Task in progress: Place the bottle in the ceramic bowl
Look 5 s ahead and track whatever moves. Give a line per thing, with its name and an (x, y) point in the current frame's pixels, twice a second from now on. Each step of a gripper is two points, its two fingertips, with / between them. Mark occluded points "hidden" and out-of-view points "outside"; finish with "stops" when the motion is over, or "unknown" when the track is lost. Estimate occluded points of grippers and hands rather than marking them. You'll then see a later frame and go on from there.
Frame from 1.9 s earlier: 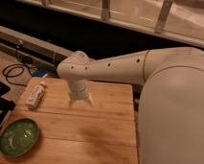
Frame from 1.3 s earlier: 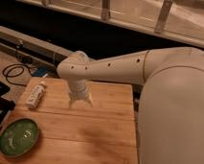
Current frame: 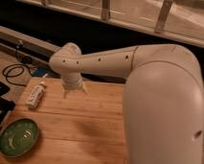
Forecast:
robot's right gripper: (66, 98)/(86, 94) (52, 86)/(70, 81) (50, 85)/(68, 80) (52, 87)/(70, 84) (42, 84)/(60, 81) (39, 85)/(56, 81) (36, 87)/(53, 84) (26, 97)/(43, 93) (26, 102)/(43, 97) (29, 105)/(40, 99) (34, 101)/(35, 100)

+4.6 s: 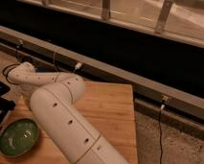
white labeled plastic bottle: (35, 96) (33, 94) (33, 87) (38, 89) (41, 95) (38, 101) (37, 105) (31, 120) (24, 128) (22, 129) (24, 130)
robot's right gripper: (29, 104)/(39, 100) (34, 100)/(35, 100) (33, 92)/(34, 92) (40, 94)/(41, 93) (42, 102)/(43, 102) (40, 107)/(42, 107) (40, 109)/(41, 109) (34, 125)/(35, 125) (23, 134)/(25, 134) (17, 138)/(27, 133) (10, 142)/(34, 128)

